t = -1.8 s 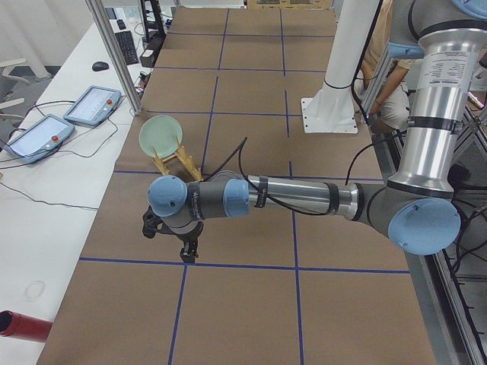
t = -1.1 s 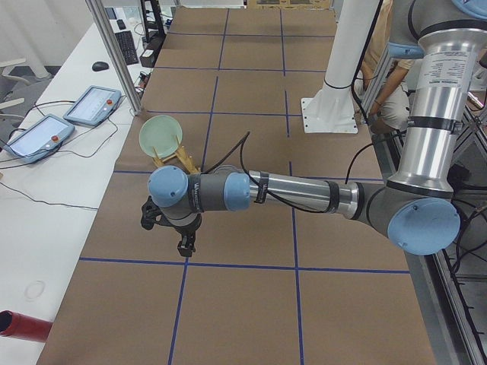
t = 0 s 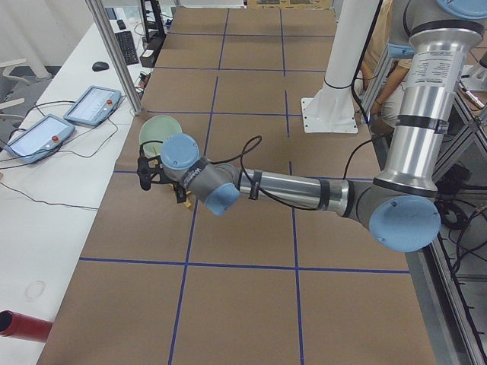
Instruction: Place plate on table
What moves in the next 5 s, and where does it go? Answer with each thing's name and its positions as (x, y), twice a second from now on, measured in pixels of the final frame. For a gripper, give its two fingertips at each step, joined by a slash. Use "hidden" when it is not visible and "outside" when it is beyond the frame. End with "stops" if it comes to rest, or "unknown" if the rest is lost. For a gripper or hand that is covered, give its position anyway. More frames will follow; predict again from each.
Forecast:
pale green plate: (161, 136) (161, 136) (161, 136) (161, 136) (161, 136) (159, 124) (156, 105) (193, 111) (227, 117) (241, 127) (255, 137)
black robot gripper: (180, 203)/(183, 198) (167, 163)/(171, 159) (161, 145)/(165, 142) (160, 140)/(163, 137) (159, 134)/(162, 132) (158, 120)/(160, 118) (156, 100)/(158, 98) (188, 100)/(190, 98) (219, 102)/(221, 99) (235, 114)/(236, 111) (250, 127)/(251, 124)

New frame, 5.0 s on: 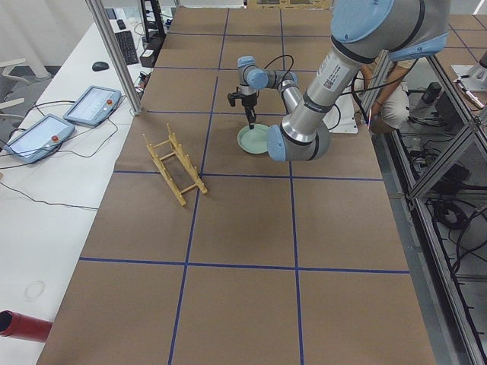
black robot gripper: (252, 129)/(252, 125) (241, 122)/(242, 117) (218, 144)/(217, 140) (187, 184)/(183, 180) (182, 228)/(179, 224) (207, 274)/(208, 269) (214, 271)/(214, 265) (214, 271)/(214, 265) (214, 271)/(214, 265) (213, 268)/(213, 263) (210, 267)/(211, 262)

